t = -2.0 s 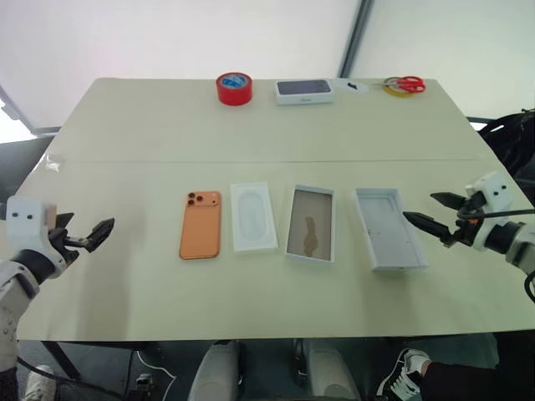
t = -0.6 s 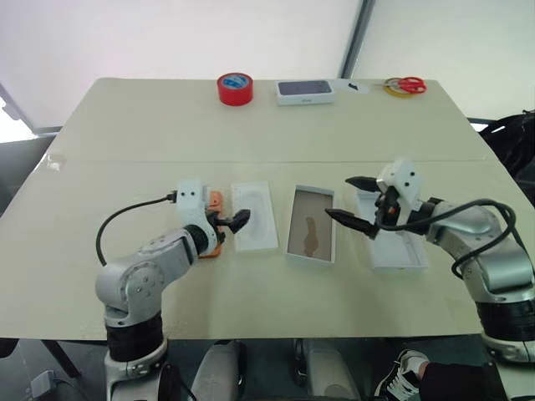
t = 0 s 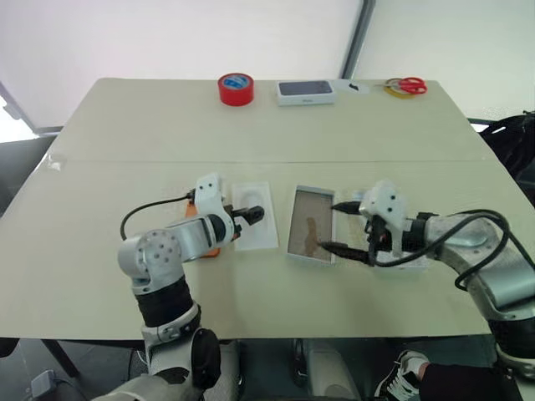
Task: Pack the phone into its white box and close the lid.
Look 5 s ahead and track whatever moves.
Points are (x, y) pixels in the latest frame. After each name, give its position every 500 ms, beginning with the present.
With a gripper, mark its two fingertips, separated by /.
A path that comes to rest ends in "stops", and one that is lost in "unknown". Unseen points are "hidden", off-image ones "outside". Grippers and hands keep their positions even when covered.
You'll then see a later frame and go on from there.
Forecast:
white insert tray: (253, 216) (260, 214) (237, 194) (236, 189) (255, 196) (268, 210) (273, 216) (270, 216) (266, 215) (266, 215) (271, 213)
white box base: (311, 224) (311, 224) (309, 225) (290, 221) (276, 218) (273, 217) stops
left gripper: (262, 210)/(247, 211) (256, 222)/(247, 216) (230, 205)/(224, 199) (226, 201)/(222, 193) (244, 210)/(240, 200) (258, 224)/(254, 213) (262, 229)/(262, 216) (261, 190)/(255, 188) (206, 211)/(183, 204) (201, 258)/(181, 240) (205, 252)/(185, 234)
right gripper: (318, 244)/(331, 207) (301, 272)/(310, 235) (294, 265)/(298, 252) (292, 251)/(297, 236) (305, 235)/(314, 206) (314, 228)/(324, 198) (313, 226)/(324, 195) (311, 208)/(318, 190) (276, 194)/(278, 190) (261, 199)/(262, 194) (265, 202)/(267, 198)

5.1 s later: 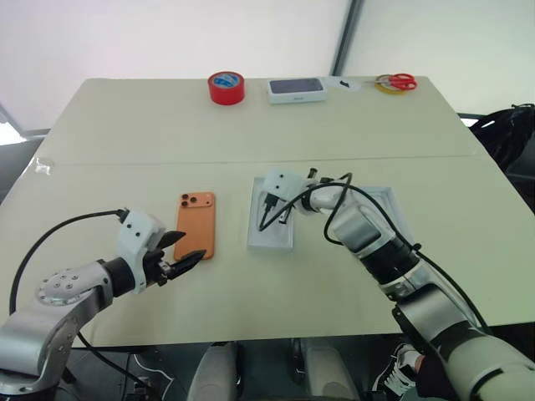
orange phone: (196, 226) (196, 226) (196, 226) (196, 226) (198, 226) (203, 226) (202, 225) (201, 225) (203, 220) (234, 197) (280, 213)
white insert tray: (272, 212) (273, 216) (273, 220) (273, 220) (273, 220) (273, 220) (273, 220) (273, 220) (273, 220) (283, 220) (279, 220)
white box base: (271, 215) (272, 218) (273, 221) (273, 221) (273, 221) (273, 221) (273, 221) (273, 221) (273, 221) (283, 222) (279, 222)
left gripper: (206, 251)/(186, 233) (201, 248)/(181, 232) (195, 244)/(175, 232) (187, 227)/(174, 230) (196, 221)/(181, 231) (213, 223)/(191, 233) (209, 223)/(194, 232) (205, 223)/(196, 231) (203, 220)/(199, 226) (233, 197)/(229, 203) (279, 211)/(275, 217)
right gripper: (266, 203)/(267, 199) (266, 222)/(267, 218) (264, 241)/(265, 237) (235, 232)/(236, 228) (220, 229)/(220, 225) (220, 231)/(221, 227) (218, 234)/(219, 230) (217, 236)/(217, 232) (217, 236)/(218, 232) (277, 201)/(278, 199) (336, 207)/(338, 205)

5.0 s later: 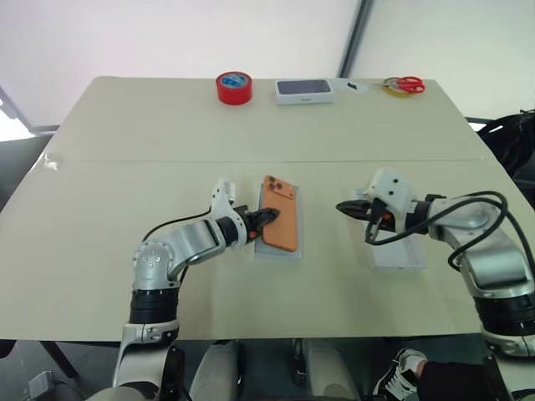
orange phone: (280, 213) (281, 214) (281, 217) (280, 220) (301, 226) (327, 234) (343, 238) stops
white box base: (279, 222) (279, 222) (279, 222) (279, 222) (300, 228) (327, 236) (343, 241) stops
white box lid with orange phone picture: (389, 229) (389, 229) (389, 229) (389, 229) (394, 230) (400, 231) (404, 232) (404, 232) (404, 232) (400, 217) (341, 163)
left gripper: (279, 211)/(275, 217) (267, 211)/(264, 217) (251, 213)/(248, 218) (234, 216)/(232, 220) (263, 229)/(261, 233) (298, 239)/(296, 241) (313, 242)/(311, 244) (290, 232)/(288, 235) (295, 228)/(293, 231) (294, 232)/(292, 235) (260, 203)/(258, 206)
right gripper: (336, 207)/(338, 205) (333, 208)/(335, 205) (327, 208)/(328, 205) (320, 209)/(321, 206) (332, 222)/(332, 218) (353, 231)/(354, 227) (369, 237)/(371, 232) (380, 235)/(385, 221) (372, 232)/(383, 204) (371, 221)/(374, 218) (327, 164)/(329, 161)

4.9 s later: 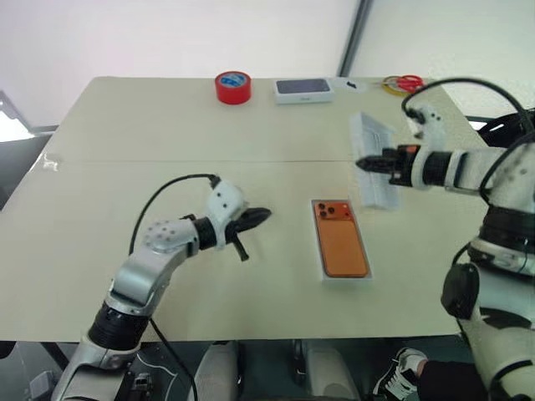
white box lid with orange phone picture: (374, 161) (337, 182) (331, 206) (326, 230) (327, 226) (334, 227) (344, 232) (348, 236) (347, 236) stops
left gripper: (271, 211)/(269, 214) (278, 207)/(276, 210) (300, 212)/(298, 215) (323, 216)/(320, 220) (317, 222)/(315, 225) (313, 229)/(311, 232) (315, 236)/(313, 238) (318, 236)/(318, 239) (318, 237)/(317, 240) (316, 238)/(315, 241) (320, 228)/(319, 231)
right gripper: (355, 164)/(358, 161) (336, 171)/(338, 169) (347, 180)/(349, 178) (359, 190)/(360, 187) (361, 206)/(363, 203) (362, 216)/(363, 213) (368, 230)/(369, 226) (372, 246)/(373, 242) (370, 246)/(371, 243) (369, 246)/(369, 243) (367, 252)/(369, 249)

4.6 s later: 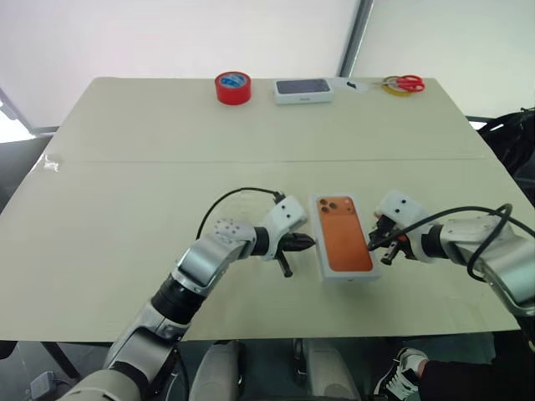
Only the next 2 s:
left gripper: (315, 241)/(314, 244) (322, 225)/(320, 227) (314, 210)/(312, 212) (247, 203)/(245, 206) (180, 196)/(178, 199)
right gripper: (368, 247)/(369, 244) (367, 253)/(369, 250) (367, 253)/(369, 250) (367, 225)/(368, 223) (366, 198)/(368, 195)

